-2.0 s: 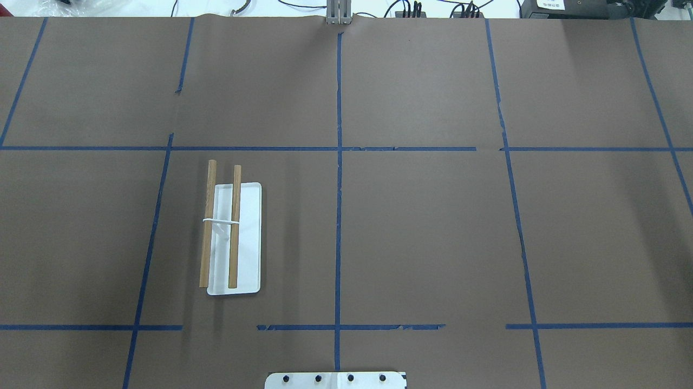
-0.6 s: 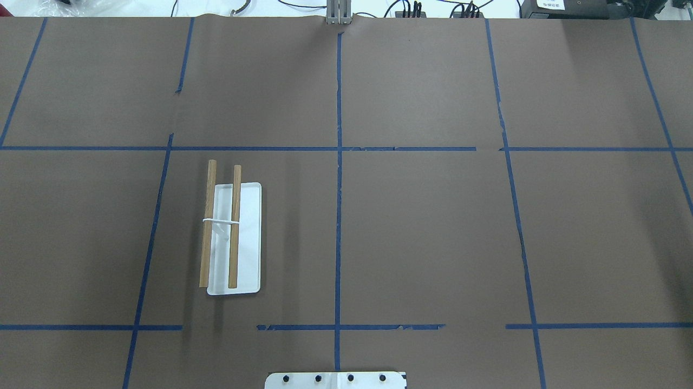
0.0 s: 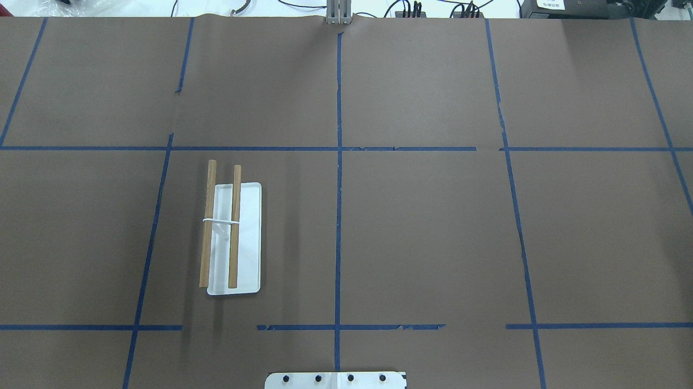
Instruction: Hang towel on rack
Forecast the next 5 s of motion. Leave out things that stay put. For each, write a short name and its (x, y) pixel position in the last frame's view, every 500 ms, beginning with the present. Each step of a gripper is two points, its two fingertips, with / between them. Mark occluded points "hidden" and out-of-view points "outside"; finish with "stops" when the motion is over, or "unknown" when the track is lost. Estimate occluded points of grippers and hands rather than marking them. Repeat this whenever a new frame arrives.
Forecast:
purple towel: hidden hidden hidden hidden hidden hidden (680, 188) (607, 164) (513, 134) (413, 141) (372, 154)
robot's left gripper: outside outside outside outside outside outside outside outside/(11, 83) (94, 79)/(131, 82) (208, 119)/(241, 107) (262, 128)/(290, 108)
robot's right gripper: outside outside outside outside outside outside outside (661, 115)/(663, 114) (541, 108)/(542, 106) (432, 117)/(434, 115) (384, 132)/(386, 130)

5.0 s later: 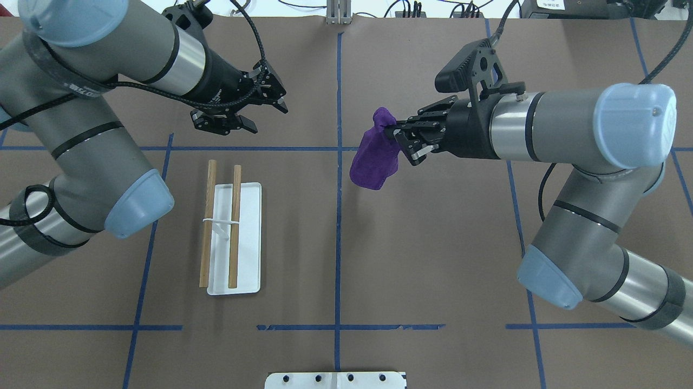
purple towel: (375, 152) (347, 166) (334, 169) (334, 172) (332, 178) (313, 187) (270, 198) (243, 197) (226, 196) stops
robot's left gripper: (258, 128)/(286, 109) (295, 138)/(324, 116) (310, 160)/(338, 140) (324, 157)/(332, 151) (324, 155)/(325, 154) (301, 163)/(302, 163) (258, 175)/(259, 175) (203, 192)/(203, 192) (178, 197)/(178, 197) (166, 192)/(184, 195) (101, 149)/(141, 164)
robot's right gripper: (386, 131)/(388, 129) (354, 144)/(356, 142) (340, 146)/(342, 143) (339, 147)/(341, 145) (341, 153)/(343, 151) (368, 183)/(389, 162) (426, 175)/(463, 148) (495, 163)/(530, 134) (524, 158)/(558, 127) (538, 152)/(574, 122) (616, 147)/(659, 125)

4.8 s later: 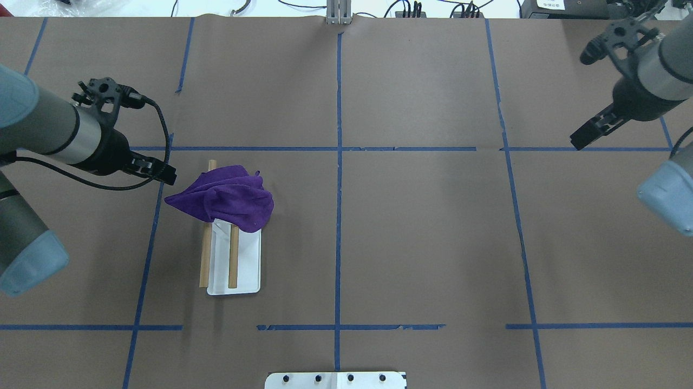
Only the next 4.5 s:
robot's left gripper: (134, 169)/(170, 179) (39, 128)/(80, 143) outside outside outside outside outside stops
robot's right gripper: (582, 145)/(622, 119) (676, 150)/outside outside outside outside outside stops

